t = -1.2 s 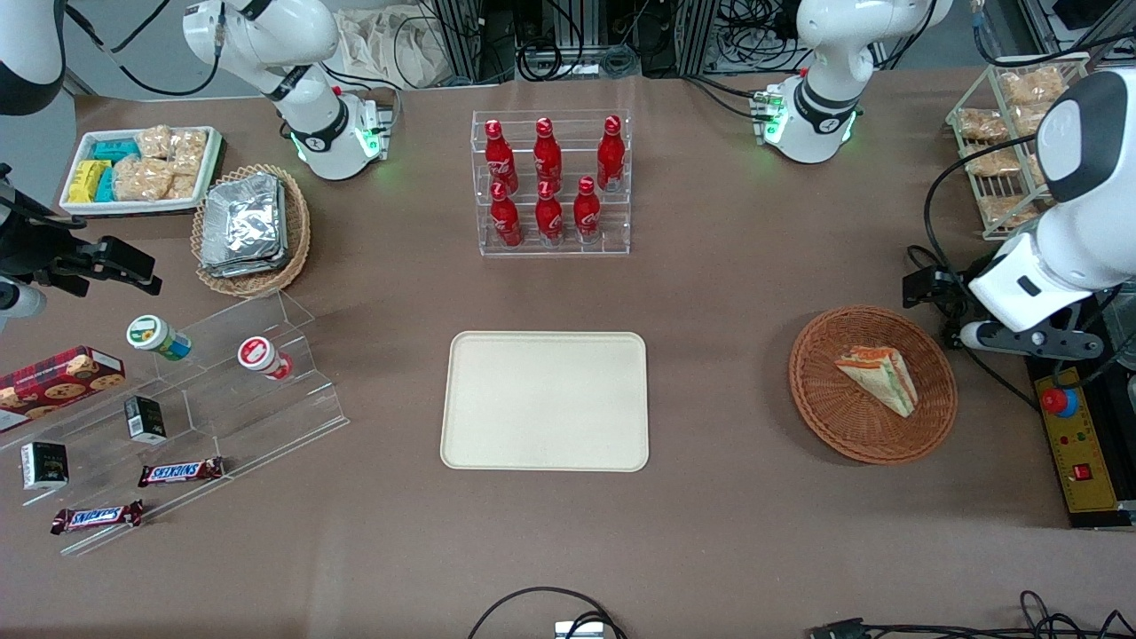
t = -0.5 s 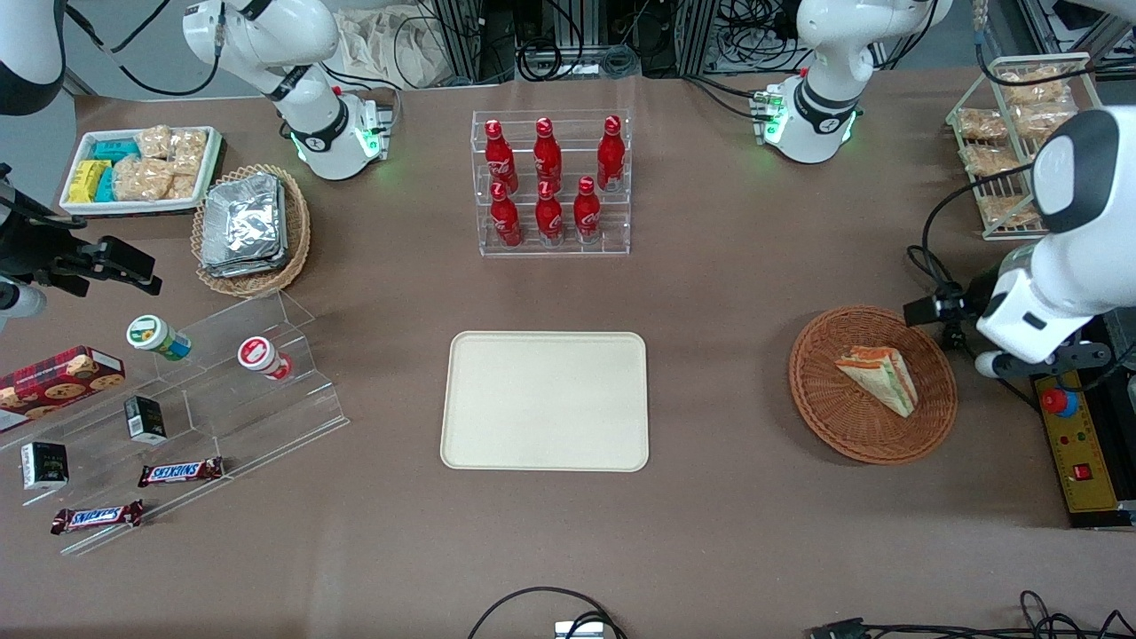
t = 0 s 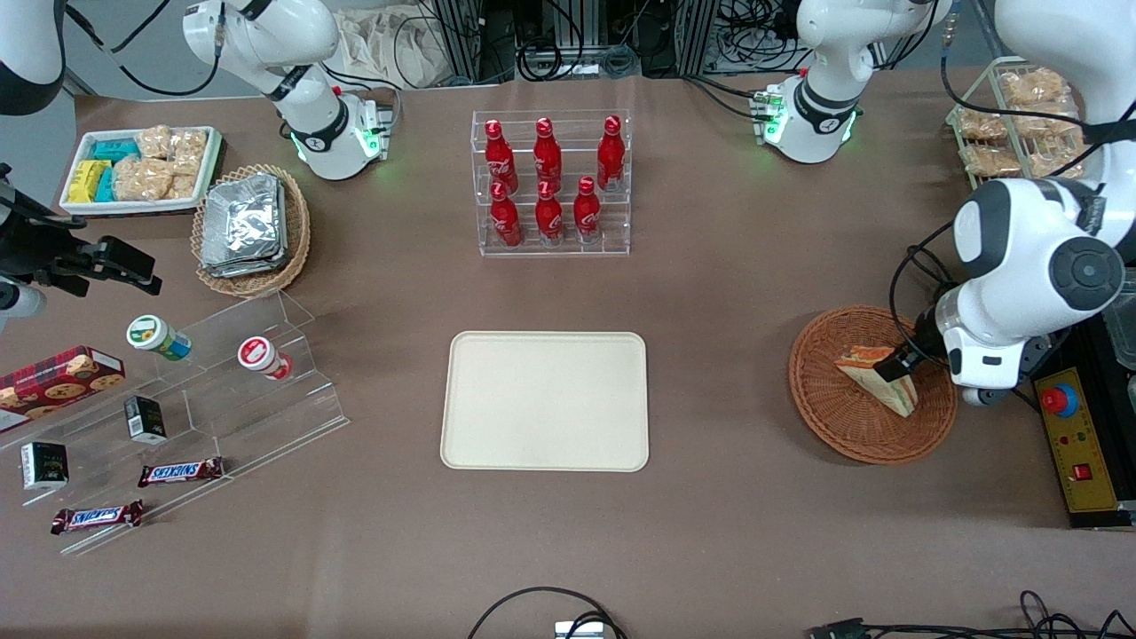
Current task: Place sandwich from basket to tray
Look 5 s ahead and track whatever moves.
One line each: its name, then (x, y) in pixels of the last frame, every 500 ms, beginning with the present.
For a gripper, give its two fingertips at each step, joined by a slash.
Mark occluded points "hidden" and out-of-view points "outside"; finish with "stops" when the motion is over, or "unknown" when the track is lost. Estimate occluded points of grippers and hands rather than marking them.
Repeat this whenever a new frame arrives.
triangular sandwich: (880, 378) (880, 378) (880, 378) (870, 373) (859, 368) (756, 366) hidden hidden (616, 405) stops
gripper: (880, 367)/(918, 333) (879, 370)/(905, 333) (874, 378)/(897, 340) (875, 385)/(888, 359) (866, 370)/(873, 360) (760, 345)/(768, 341) (640, 368)/(648, 367) (616, 388)/(624, 387) (606, 386)/(639, 383) (616, 352)/(672, 348) (720, 307)/(781, 319)

